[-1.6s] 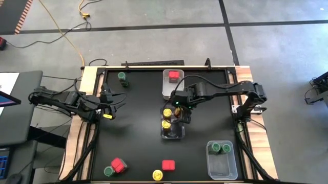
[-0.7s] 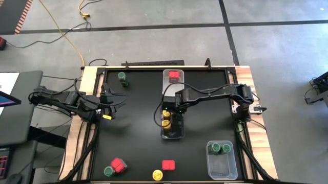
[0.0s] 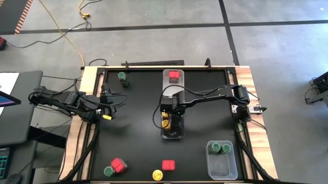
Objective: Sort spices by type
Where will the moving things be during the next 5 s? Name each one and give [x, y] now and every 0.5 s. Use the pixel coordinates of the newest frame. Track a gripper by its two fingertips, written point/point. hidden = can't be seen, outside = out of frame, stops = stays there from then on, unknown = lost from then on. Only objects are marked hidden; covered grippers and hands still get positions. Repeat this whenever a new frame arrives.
robot's left gripper: [123, 94]/[126, 103] [123, 94]/[126, 103] [123, 94]/[126, 103] [123, 94]/[126, 103] [123, 94]/[126, 103] [123, 94]/[126, 103] [123, 94]/[126, 103] [123, 94]/[126, 103] [123, 94]/[126, 103] [123, 94]/[126, 103] [130, 95]/[133, 103]
robot's right gripper: [176, 118]/[178, 111] [175, 116]/[177, 109] [175, 116]/[177, 108] [176, 116]/[178, 108] [176, 116]/[178, 108] [176, 116]/[178, 108] [176, 117]/[178, 107] [177, 117]/[180, 106] [182, 104]/[187, 93] [196, 110]/[205, 101] [208, 116]/[216, 108]

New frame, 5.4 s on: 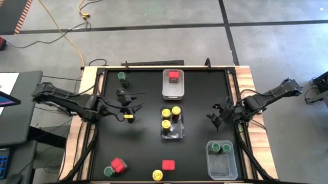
robot's left gripper: [139, 98]/[143, 106] [152, 100]/[156, 109] [166, 129]/[168, 141] [173, 154]/[174, 166] [167, 166]/[168, 178] [162, 169]/[162, 181] [162, 172]/outside [159, 174]/outside [158, 173]/outside [157, 173]/[157, 182] [150, 156]/[152, 165]

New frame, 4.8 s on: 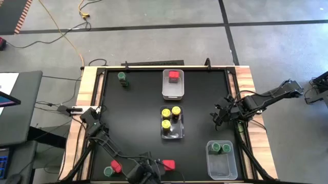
robot's left gripper: [152, 167]/[154, 176] [159, 133]/[162, 142] [180, 117]/[182, 126] [178, 119]/[180, 127] [177, 117]/[179, 125] [176, 119]/[178, 127] [178, 119]/[179, 126] [178, 120]/[179, 127] [177, 120]/[180, 128] [177, 119]/[180, 126] [176, 121]/[179, 128]

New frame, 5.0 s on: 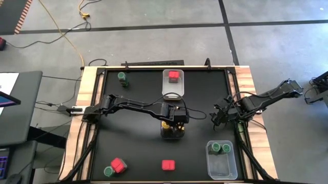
robot's left gripper: [176, 121]/[179, 128] [176, 120]/[179, 128] [175, 119]/[179, 128] [175, 118]/[179, 127] [174, 117]/[178, 126] [171, 113]/[174, 123] [168, 128]/[169, 139] [163, 136]/[164, 148] [151, 142]/[150, 154] [143, 142]/[141, 154] [143, 142]/[141, 153]
robot's right gripper: [210, 114]/[216, 105] [210, 114]/[216, 105] [210, 114]/[216, 105] [210, 114]/[216, 105] [209, 114]/[216, 105] [205, 119]/[209, 109] [208, 135]/[207, 125] [202, 147]/[200, 135] [187, 154]/[187, 142] [177, 162]/[176, 147] [170, 170]/[169, 155]

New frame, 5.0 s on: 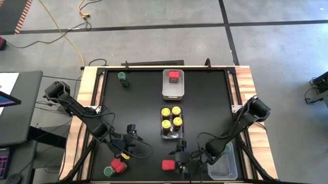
red-lidded spice container: [168, 166] [168, 166] [167, 166] [167, 166] [167, 166] [167, 166] [167, 166] [167, 165] [167, 163] [172, 148] [180, 122]
robot's right gripper: [170, 170]/[169, 155] [166, 172]/[166, 157] [168, 175]/[168, 160] [167, 174]/[167, 159] [167, 173]/[167, 158] [167, 173]/[167, 158] [166, 172]/[166, 158] [167, 170]/[167, 159] [166, 169]/[166, 160] [170, 159]/[171, 150] [187, 120]/[189, 111]

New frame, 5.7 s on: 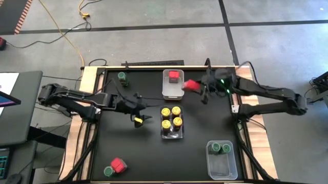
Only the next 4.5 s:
red-lidded spice container: [192, 87] [186, 87] [180, 87] [175, 87] stops
robot's right gripper: [190, 90]/[192, 82] [178, 85]/[178, 78] [175, 90]/[175, 83] [174, 89]/[174, 83] [174, 87]/[174, 81] [174, 87]/[174, 80] stops

